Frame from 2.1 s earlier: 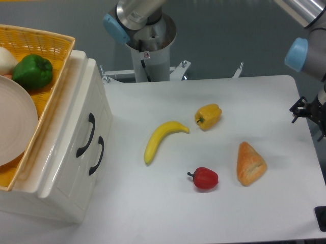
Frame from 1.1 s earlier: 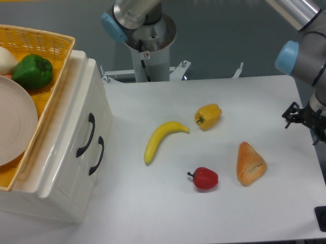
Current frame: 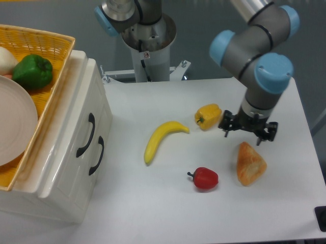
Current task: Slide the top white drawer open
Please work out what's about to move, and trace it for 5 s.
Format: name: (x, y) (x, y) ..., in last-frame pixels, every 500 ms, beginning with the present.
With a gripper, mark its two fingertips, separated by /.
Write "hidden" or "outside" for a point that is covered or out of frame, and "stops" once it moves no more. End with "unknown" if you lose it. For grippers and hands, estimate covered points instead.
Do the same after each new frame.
gripper: (256, 142)/(227, 134) (225, 141)/(195, 136) (190, 140)/(161, 133) (157, 145)/(127, 136) (139, 144)/(109, 136) (128, 144)/(98, 134) (122, 143)/(92, 134) (119, 142)/(89, 132) (118, 142)/(89, 132) (119, 143)/(89, 133) (120, 144)/(91, 135)

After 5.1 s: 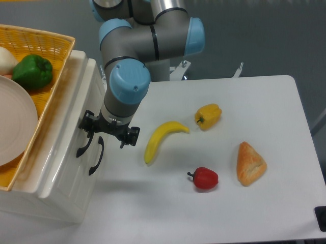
top white drawer: (35, 131) (38, 132) (40, 132) (45, 132) (50, 133) (56, 133) (62, 134) (69, 134) (77, 135) (86, 135) (92, 136)
gripper: (121, 144)/(91, 135) (125, 145)/(95, 136) (126, 146)/(96, 136) (132, 147)/(102, 137) (137, 148)/(108, 138) (143, 147)/(113, 138) (148, 148)/(119, 138) (155, 148)/(125, 139) (163, 148)/(134, 139) (173, 147)/(144, 138) (179, 150)/(150, 141)

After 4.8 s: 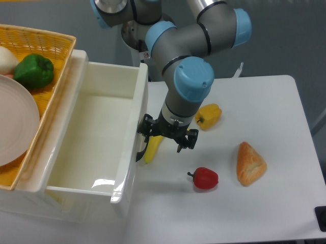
top white drawer: (91, 136) (95, 137) (99, 137) stops
gripper: (176, 149)/(147, 140) (182, 150)/(152, 141) (187, 149)/(157, 140) (188, 149)/(158, 140) (186, 151)/(156, 142) (188, 151)/(159, 143) (186, 152)/(157, 143) (184, 152)/(156, 144) (194, 152)/(165, 144) (227, 152)/(197, 141) (260, 142)/(231, 132)

